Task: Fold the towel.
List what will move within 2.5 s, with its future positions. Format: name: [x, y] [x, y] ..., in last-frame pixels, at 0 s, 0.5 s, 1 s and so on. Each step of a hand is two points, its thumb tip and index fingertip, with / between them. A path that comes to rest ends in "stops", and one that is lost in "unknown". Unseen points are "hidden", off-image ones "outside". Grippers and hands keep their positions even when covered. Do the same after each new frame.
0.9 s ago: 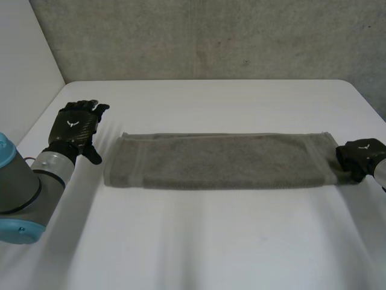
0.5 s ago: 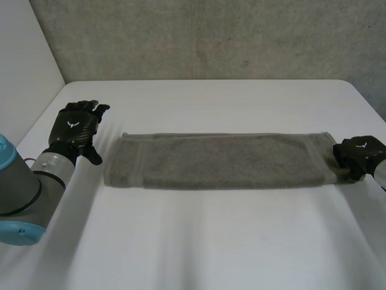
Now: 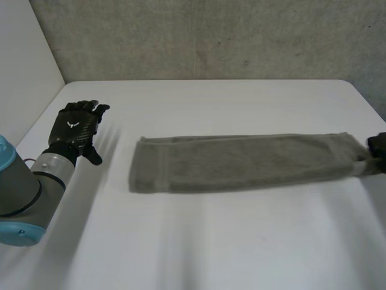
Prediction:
grey towel: [244, 163] [224, 165] [211, 166] [210, 165] [192, 164] [183, 165]
left robot hand: [99, 162]/[108, 106] [119, 137]/[129, 76] [147, 137]/[160, 74] [162, 170]/[179, 114] [133, 153]/[143, 93] [139, 154]/[146, 93]
right robot hand: [383, 169]/[373, 154] [252, 173]/[239, 155] [211, 176]/[190, 146] [267, 177]/[245, 145] [204, 193]/[182, 170] [186, 186]/[165, 147]

